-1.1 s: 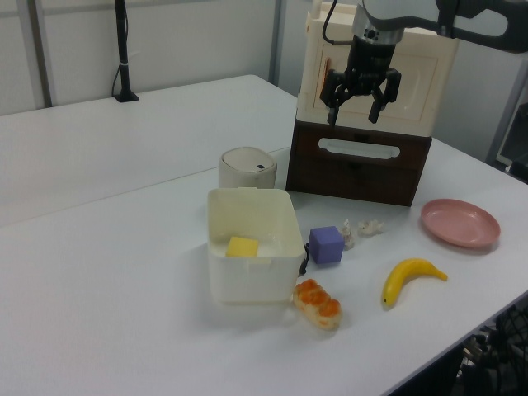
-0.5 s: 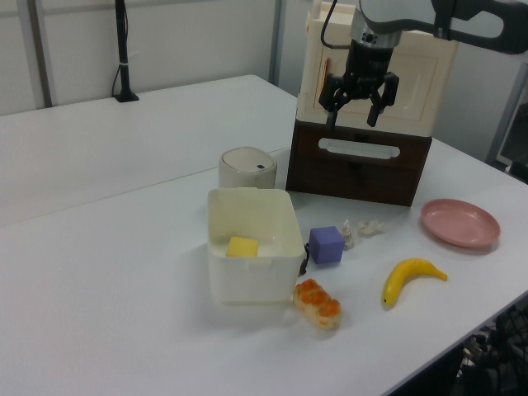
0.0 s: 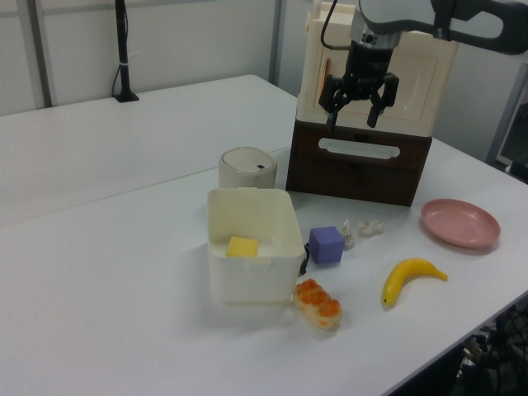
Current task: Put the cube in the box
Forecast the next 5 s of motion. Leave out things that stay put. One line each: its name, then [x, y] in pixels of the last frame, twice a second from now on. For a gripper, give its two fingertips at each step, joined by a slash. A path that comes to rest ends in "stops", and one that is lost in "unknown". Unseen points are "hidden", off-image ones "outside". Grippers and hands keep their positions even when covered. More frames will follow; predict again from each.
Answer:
gripper: [369, 126]/[331, 129] [370, 148]/[333, 153] [382, 168]/[347, 175] [359, 200]/[326, 208] [344, 222]/[309, 226] [336, 232]/[300, 233] [337, 232]/[301, 233] [336, 230]/[301, 230] [336, 228]/[301, 228] [340, 229]/[305, 228] [340, 236]/[309, 237]

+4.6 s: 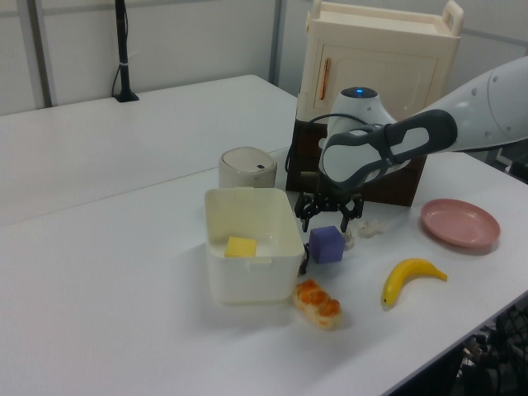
purple cube: [326, 245] [326, 245] [319, 213] [302, 177] [274, 166] [255, 206] [256, 237] stops
gripper: [341, 230]/[306, 230] [336, 237]/[312, 238] [331, 226]/[310, 227] [320, 164]/[299, 161] [273, 158]/[250, 155] [276, 165]/[238, 161] [281, 164]/[242, 161] [359, 136]/[321, 142] [387, 123]/[349, 127] [387, 126]/[350, 131] [377, 129]/[341, 135]

